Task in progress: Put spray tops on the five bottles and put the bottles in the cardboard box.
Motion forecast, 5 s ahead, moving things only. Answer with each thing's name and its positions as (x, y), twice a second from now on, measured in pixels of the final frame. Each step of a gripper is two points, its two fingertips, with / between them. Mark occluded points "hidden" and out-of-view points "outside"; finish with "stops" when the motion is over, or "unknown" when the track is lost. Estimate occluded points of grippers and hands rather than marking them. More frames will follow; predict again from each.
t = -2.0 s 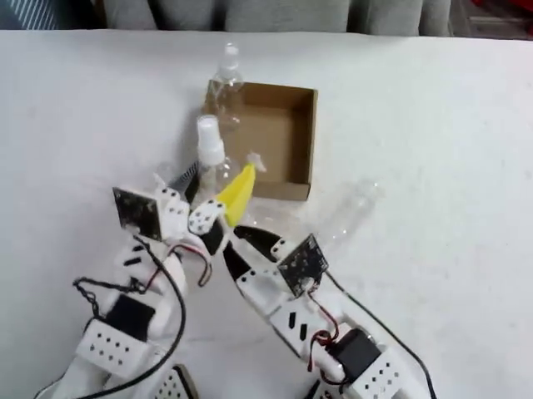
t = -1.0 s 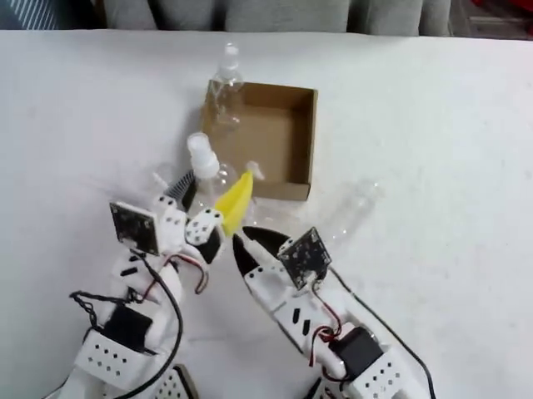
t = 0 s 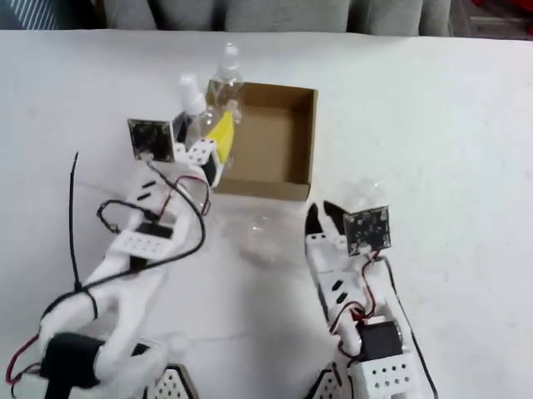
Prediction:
clear bottle with spray top: (204, 126) (210, 103) (217, 106) (219, 111) stops
left gripper: (185, 111)/(231, 111) (197, 91)/(236, 91) (204, 94)/(242, 97) (206, 95)/(243, 101) (206, 94)/(244, 100) (207, 94)/(245, 99) (206, 95)/(246, 100) (205, 96)/(246, 102) (203, 96)/(244, 102) (202, 96)/(243, 102) (200, 91)/(242, 96)
right gripper: (314, 202)/(324, 200) (326, 205)/(336, 205) stops

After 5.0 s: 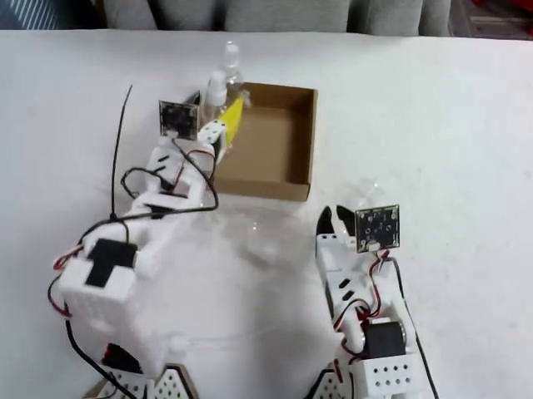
left gripper: (200, 91)/(242, 96) (201, 96)/(244, 102) (199, 127)/(245, 135) (188, 166)/(232, 180) (175, 198)/(214, 207) (165, 213)/(196, 221) (155, 224)/(178, 233) (146, 235)/(160, 245) (147, 237)/(161, 247) (121, 234)/(135, 237) (113, 232)/(131, 237)
right gripper: (327, 205)/(336, 205) (327, 205)/(336, 205) (329, 205)/(339, 205) (336, 205)/(344, 204) (337, 204)/(346, 204) (333, 202)/(343, 201) (329, 200)/(339, 198) (324, 197)/(335, 194) (272, 226)/(283, 219) (225, 291)/(231, 283) (212, 312)/(217, 301)

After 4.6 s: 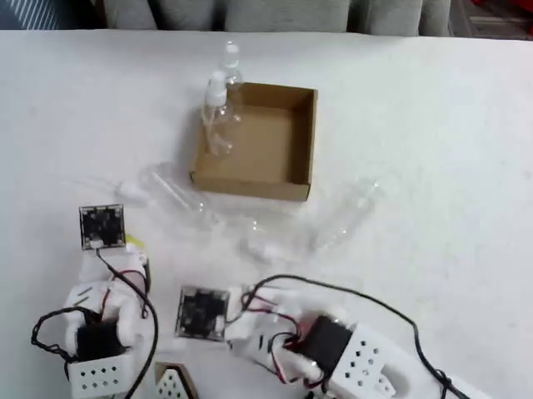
left gripper: (114, 233)/(128, 234) (113, 232)/(132, 238) (101, 221)/(122, 227) (86, 214)/(106, 215) (73, 212)/(90, 209) (73, 212)/(90, 209) (72, 212)/(89, 209) (61, 216)/(79, 212) (25, 236)/(43, 226) (14, 241)/(32, 230) (14, 241)/(32, 230)
right gripper: (215, 306)/(221, 298) (211, 313)/(217, 302) (200, 330)/(204, 316) (189, 338)/(192, 321) (182, 337)/(186, 316) (182, 339)/(187, 318) (167, 349)/(168, 327) (164, 349)/(164, 327) (171, 342)/(173, 318) (175, 346)/(179, 323) (172, 342)/(175, 324)

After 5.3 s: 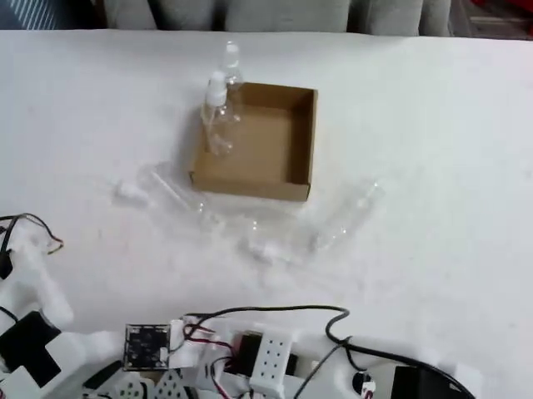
clear bottle with spray top: (217, 115) (217, 115) (217, 115) (217, 115) (217, 115) (217, 115) (217, 115) (217, 115) (218, 116) (218, 121) (212, 127)
clear bottle without top: (182, 197) (182, 197) (182, 197) (182, 197) (182, 197) (182, 197) (182, 197) (182, 197) (181, 202) (173, 219) (171, 228)
left gripper: (14, 241)/(32, 230) (14, 241)/(32, 230) (43, 219)/(63, 216) (75, 204)/(92, 212) (108, 189)/(122, 207) (130, 173)/(143, 199) (132, 156)/(147, 179) (147, 154)/(162, 173) (142, 170)/(158, 190) (127, 181)/(142, 205) (108, 190)/(122, 216)
right gripper: (173, 341)/(176, 327) (182, 332)/(184, 320) (266, 256)/(277, 248) (313, 260)/(322, 252) (359, 265)/(367, 255) (396, 268)/(403, 259) (394, 269)/(401, 259) stops

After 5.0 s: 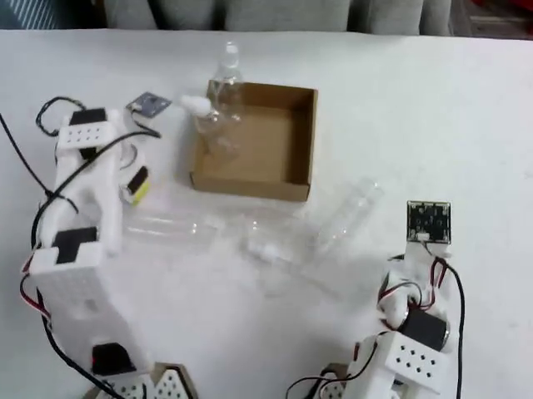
clear bottle with spray top: (212, 127) (261, 139) stops
clear bottle without top: (171, 228) (200, 288) (192, 276) (185, 267) stops
left gripper: (108, 190)/(122, 216) (112, 193)/(125, 221) (110, 209)/(125, 229) (107, 224)/(124, 235) (99, 230)/(116, 240) (92, 236)/(107, 244) stops
right gripper: (391, 269)/(397, 259) (391, 269)/(397, 259) (384, 268)/(393, 255) (368, 262)/(378, 245) (316, 231)/(322, 212) (263, 201)/(266, 180) (243, 172)/(243, 150) (237, 172)/(231, 150) (234, 172)/(226, 152) (231, 171)/(224, 154) (231, 162)/(226, 147)

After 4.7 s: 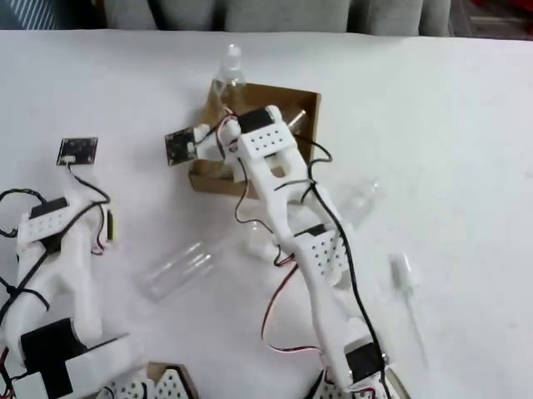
clear bottle with spray top: (259, 142) (257, 136) (263, 126) (278, 109) (295, 91) (296, 88) stops
right gripper: (231, 170)/(224, 155) (231, 157)/(227, 142) (246, 136)/(243, 121) (266, 107)/(272, 93) (288, 72)/(304, 66) (291, 66)/(309, 61) (287, 64)/(308, 60) (286, 62)/(313, 59) (288, 58)/(317, 55) (289, 54)/(320, 52) (312, 47)/(345, 43)

